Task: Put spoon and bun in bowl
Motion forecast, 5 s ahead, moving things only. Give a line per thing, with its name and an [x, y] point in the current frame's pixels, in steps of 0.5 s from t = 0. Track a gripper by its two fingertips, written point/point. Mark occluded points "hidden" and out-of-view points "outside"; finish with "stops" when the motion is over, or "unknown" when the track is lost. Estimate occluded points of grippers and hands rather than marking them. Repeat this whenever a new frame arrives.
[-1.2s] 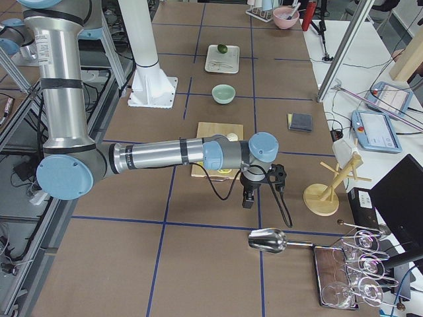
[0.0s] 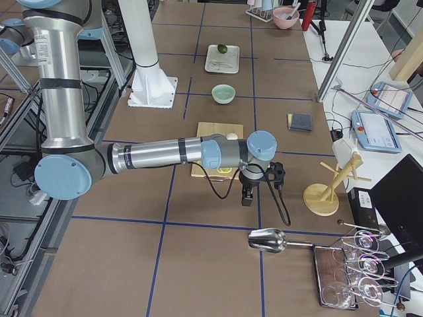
white spoon: [221, 64] [221, 64] [221, 64] [221, 64] [221, 64] [221, 64] [222, 64] [222, 63] [225, 70] [229, 79] [232, 85]
left gripper: outside outside outside [229, 63]/[229, 59] [227, 64]/[227, 61] [225, 66]/[225, 63] [225, 66]/[225, 64] [225, 65]/[226, 63] [229, 72]/[230, 69] [234, 80]/[234, 77] [238, 81]/[238, 78]
right gripper: [246, 206]/[247, 200] [246, 202]/[247, 196] [246, 198]/[247, 192] [247, 194]/[247, 188] [247, 194]/[247, 189] [247, 194]/[247, 189] [247, 194]/[247, 188] [247, 193]/[247, 188] [247, 192]/[248, 186] [247, 190]/[248, 185] [246, 184]/[247, 179]

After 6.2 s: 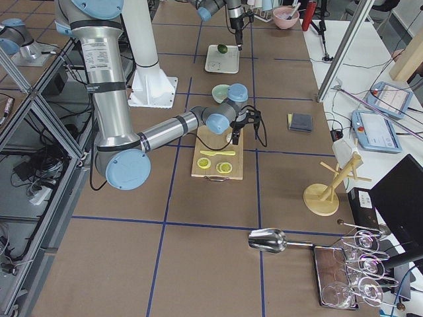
round white bun: [233, 138] [233, 138] [233, 138] [233, 138] [233, 138] [235, 129] [238, 114] [232, 106] [225, 99] [221, 94] [221, 94]
right gripper: [235, 145]/[236, 139] [233, 145]/[233, 139] [230, 146]/[231, 139] [229, 145]/[230, 138] [230, 142]/[231, 137] [232, 132]/[233, 127] [235, 117]/[236, 112] [229, 109]/[230, 104] [221, 101]/[223, 96] [223, 110]/[224, 105] [235, 141]/[235, 135]

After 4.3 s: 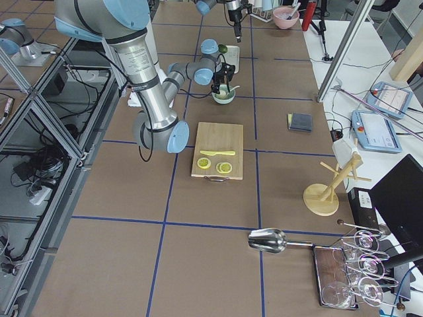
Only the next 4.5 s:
right gripper: [217, 96]/[219, 91] [229, 127]/[230, 122] [241, 158]/[242, 152] [248, 184]/[248, 179] [249, 207]/[248, 201] [249, 222]/[249, 216] [249, 222]/[249, 216] [248, 225]/[248, 219] stops

